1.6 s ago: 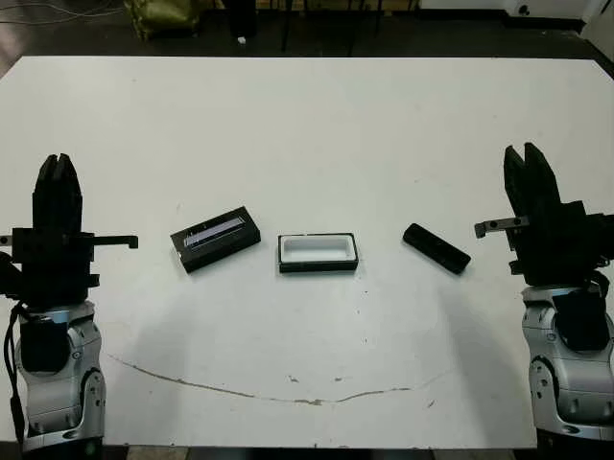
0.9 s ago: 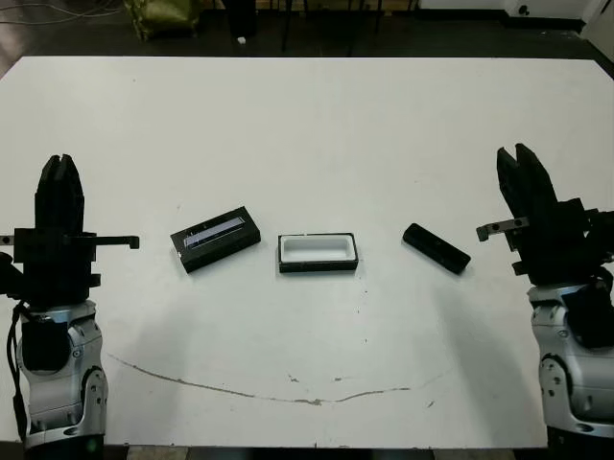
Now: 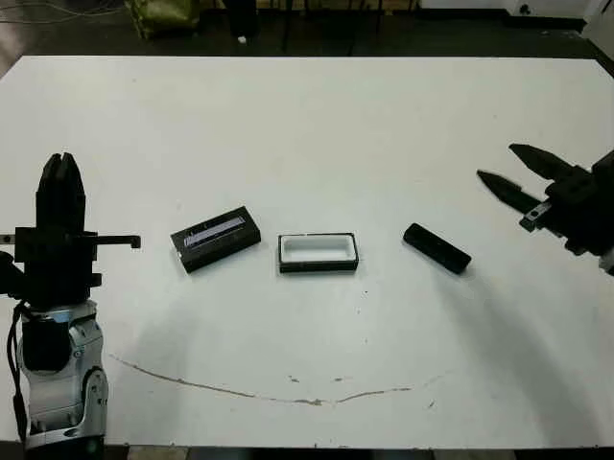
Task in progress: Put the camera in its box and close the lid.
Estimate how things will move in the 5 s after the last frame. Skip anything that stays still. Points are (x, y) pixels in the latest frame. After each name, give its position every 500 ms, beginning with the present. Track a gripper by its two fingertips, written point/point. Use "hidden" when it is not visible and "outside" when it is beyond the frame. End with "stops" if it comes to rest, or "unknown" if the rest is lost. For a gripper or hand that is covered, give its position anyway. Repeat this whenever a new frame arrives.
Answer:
small black camera: (436, 248) (436, 248) (436, 248) (436, 248) (436, 248) (436, 248) (436, 246) (437, 245) (438, 244) (438, 242) (422, 221)
left gripper: (57, 154)/(68, 153) (59, 156)/(70, 155) (60, 157)/(72, 156) (62, 158)/(74, 157) (63, 159)/(75, 158) (65, 159)/(77, 158) stops
right gripper: (477, 172)/(509, 146) (462, 196)/(491, 163) (447, 221)/(472, 181) (432, 245)/(454, 198) (426, 246)/(448, 201) (425, 249)/(441, 217) (422, 252)/(431, 232) (422, 251)/(432, 230) (422, 249)/(433, 227) (422, 248)/(435, 225) (405, 229)/(418, 205)

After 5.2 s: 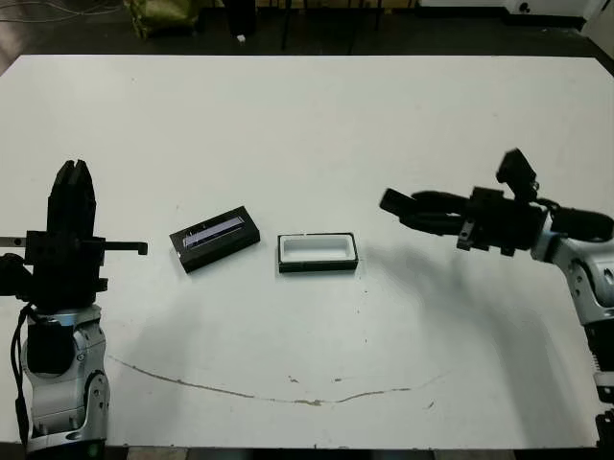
small black camera: (415, 212) (368, 209) (338, 222) (330, 236) (326, 241) (322, 246) (316, 247) stops
left gripper: (69, 161)/(81, 160) (70, 162)/(82, 161) (71, 166)/(83, 166) (73, 170)/(84, 169) (75, 170)/(87, 169) stops
right gripper: (399, 219)/(412, 195) (353, 219)/(359, 192) (325, 234)/(327, 205) (319, 247)/(319, 219) (315, 252)/(315, 225) (311, 256)/(310, 229) (306, 257)/(304, 230) (306, 256)/(305, 230) (309, 257)/(309, 230) (311, 276)/(310, 223) (319, 256)/(317, 191)

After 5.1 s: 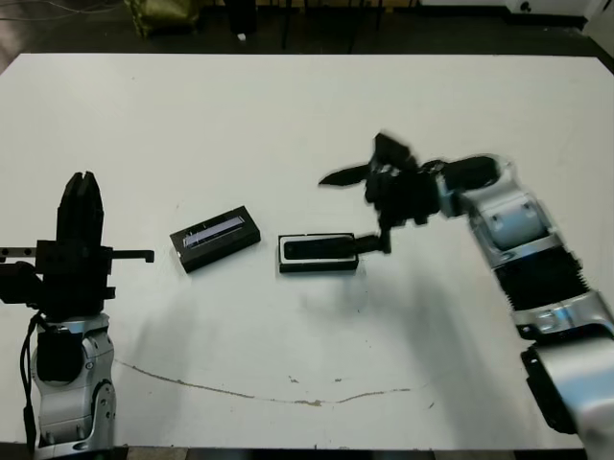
left gripper: (78, 172)/(89, 172) (80, 172)/(91, 172) (81, 172)/(92, 172) (81, 172)/(92, 172) (80, 173)/(92, 172) (80, 173)/(91, 172) (88, 162)/(99, 163) (98, 148)/(109, 151) (116, 136)/(138, 156) (154, 138)/(196, 196) (186, 175)/(210, 241)
right gripper: (320, 250)/(319, 183) (332, 198)/(355, 160) (339, 200)/(346, 189) (332, 223)/(338, 211) (335, 239)/(340, 226) (352, 243)/(356, 232) (381, 220)/(388, 209) (415, 189)/(424, 180) (438, 168)/(449, 160) (445, 163)/(457, 155) (444, 164)/(456, 155)

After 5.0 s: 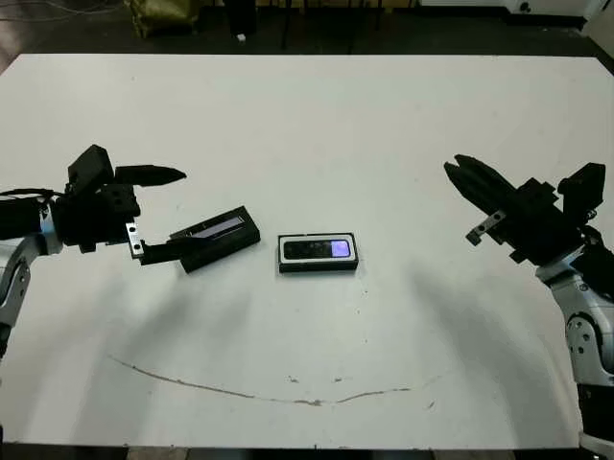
black box lid: (216, 239) (216, 239) (216, 239) (216, 239) (216, 239) (216, 239) (216, 239) (216, 239) (216, 238) (222, 227) (259, 192)
left gripper: (186, 175)/(210, 241) (193, 183)/(203, 247) (207, 198)/(226, 256) (202, 203)/(224, 259) (199, 205)/(222, 258) (198, 212)/(220, 265) (193, 218)/(215, 270) (192, 219)/(213, 268) (194, 225)/(210, 267) (196, 221)/(214, 253) (229, 186)/(248, 227)
right gripper: (444, 164)/(456, 155) (441, 171)/(453, 162) (439, 172)/(450, 163) (439, 172)/(449, 163) (438, 173)/(449, 164) (437, 174)/(448, 165) stops

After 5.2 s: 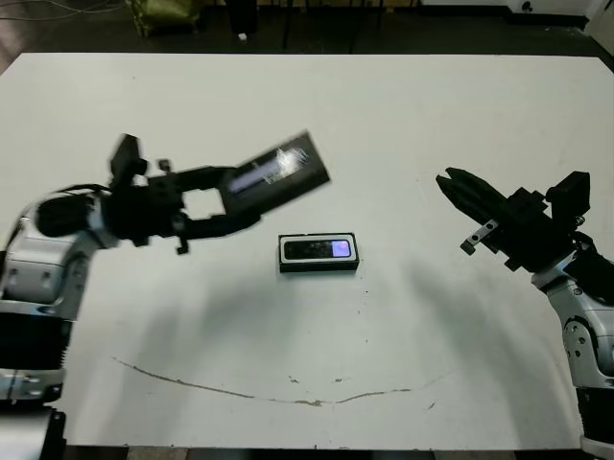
black box lid: (273, 178) (298, 214) (291, 219) (297, 223) (301, 228) (300, 231) (303, 233) (306, 233) (307, 236) (308, 239) (308, 241)
left gripper: (242, 172)/(261, 217) (268, 205)/(279, 252) (263, 210)/(276, 253) (271, 212)/(282, 253) (275, 217)/(285, 255) (273, 224)/(283, 260) (276, 229)/(287, 265) (279, 228)/(288, 265) (280, 230)/(289, 268) (280, 232)/(289, 272) (280, 233)/(291, 273)

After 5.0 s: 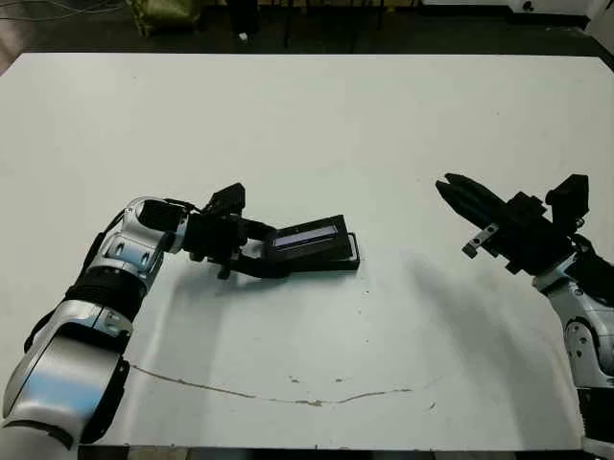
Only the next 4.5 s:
black box lid: (308, 241) (318, 243) stops
left gripper: (280, 233)/(291, 273) (290, 232)/(300, 273) (296, 232)/(302, 275) (297, 232)/(302, 275) (312, 221)/(306, 286) (311, 223)/(306, 287) (316, 206)/(312, 277) (322, 188)/(318, 267) (323, 194)/(324, 243) (322, 205)/(331, 216)

